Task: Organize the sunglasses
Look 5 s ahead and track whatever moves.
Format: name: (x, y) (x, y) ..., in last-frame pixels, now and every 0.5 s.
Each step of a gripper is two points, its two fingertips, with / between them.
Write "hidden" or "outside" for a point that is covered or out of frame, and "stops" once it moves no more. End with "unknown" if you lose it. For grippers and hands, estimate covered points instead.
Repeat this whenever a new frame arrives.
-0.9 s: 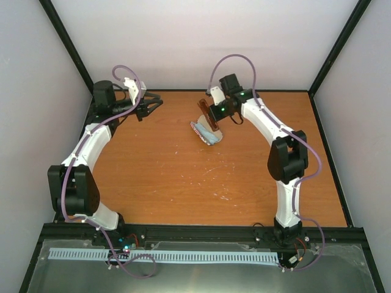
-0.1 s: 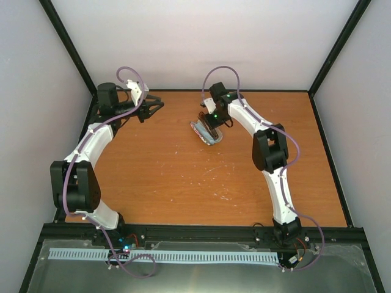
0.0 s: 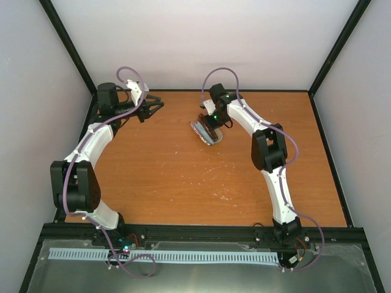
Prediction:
brown sunglasses: (208, 127) (207, 127) (209, 126) (211, 129) (213, 131) (217, 132) (221, 131) stops
flag-patterned glasses case: (206, 131) (206, 131) (206, 131) (209, 131) (211, 132) (217, 132) stops
light blue cloth: (205, 134) (204, 133) (203, 133) (206, 133) (209, 134) (214, 135) stops
left gripper: (164, 104)/(161, 98) (165, 104)/(161, 98) (165, 105)/(161, 98) (165, 106)/(161, 99) (166, 106)/(161, 99) (166, 106)/(161, 98) (166, 106)/(161, 99) (180, 120)/(178, 116) (197, 138)/(196, 136) (208, 142)/(207, 140) (212, 141)/(211, 138)
right gripper: (210, 128)/(206, 123) (209, 128)/(206, 122) (210, 127)/(208, 121) (212, 129)/(209, 123) (214, 131)/(211, 124) (218, 131)/(214, 125) (221, 127)/(217, 120) (235, 122)/(233, 115) (237, 125)/(236, 119) (235, 131)/(233, 124) (230, 132)/(229, 126)

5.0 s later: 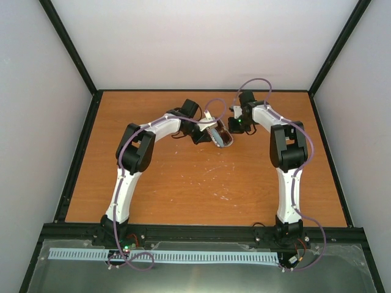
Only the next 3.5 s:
flag-patterned glasses case: (219, 133) (218, 133) (214, 134) (214, 137) (212, 139) stops
left gripper: (212, 140)/(211, 138) (212, 141)/(211, 139) (213, 140)/(211, 137) (210, 144)/(209, 141) (202, 143)/(200, 139) (193, 135)/(186, 129) (186, 136)/(177, 130) (180, 136)/(168, 130)
right gripper: (230, 132)/(229, 126) (229, 132)/(228, 127) (220, 134)/(219, 129) (217, 137)/(216, 132) (218, 136)/(217, 132) (233, 125)/(231, 121) (245, 135)/(243, 131) (253, 143)/(252, 140)

